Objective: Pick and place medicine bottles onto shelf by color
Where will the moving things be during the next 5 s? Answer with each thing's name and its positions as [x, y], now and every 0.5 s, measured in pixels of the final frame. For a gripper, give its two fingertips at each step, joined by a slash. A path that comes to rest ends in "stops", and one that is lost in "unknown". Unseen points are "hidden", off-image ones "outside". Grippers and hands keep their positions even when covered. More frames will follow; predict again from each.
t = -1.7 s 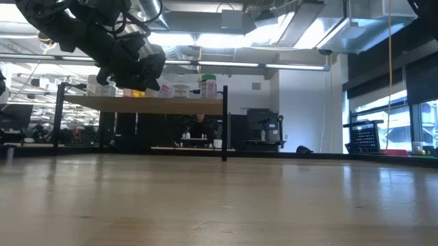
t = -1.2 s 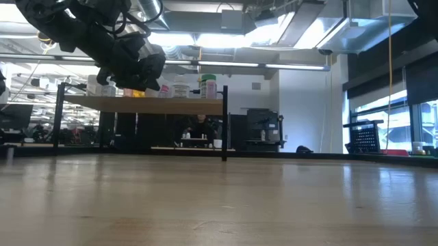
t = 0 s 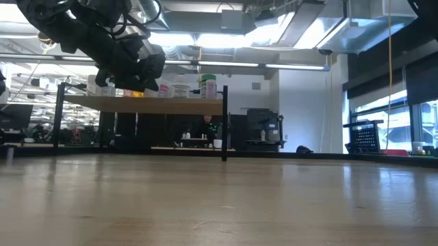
robot's left gripper: [149, 88]/[158, 87] [147, 88]/[158, 87] [146, 86]/[158, 85] [148, 82]/[160, 81] [149, 80]/[160, 80] [149, 79]/[160, 79] [150, 76]/[161, 77] [150, 76]/[161, 76] [152, 73]/[163, 73] [155, 59]/[166, 59] [157, 33]/[167, 34]

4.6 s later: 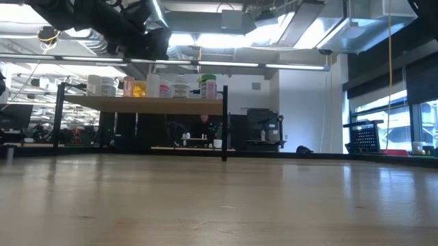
robot's left gripper: [156, 56]/[167, 57] [153, 29]/[163, 31] [132, 13]/[142, 14] outside outside outside [92, 7]/[92, 7] [95, 32]/[95, 32] [101, 31]/[101, 31] [106, 36]/[106, 36] [108, 52]/[108, 52]

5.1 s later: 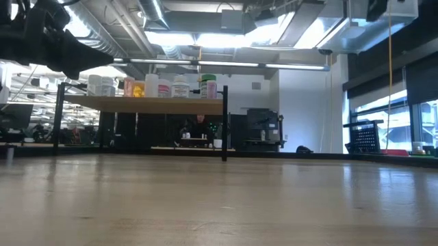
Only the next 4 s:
robot's right gripper: outside [347, 16]/[347, 17] [348, 31]/[348, 31] [344, 47]/[344, 47] stops

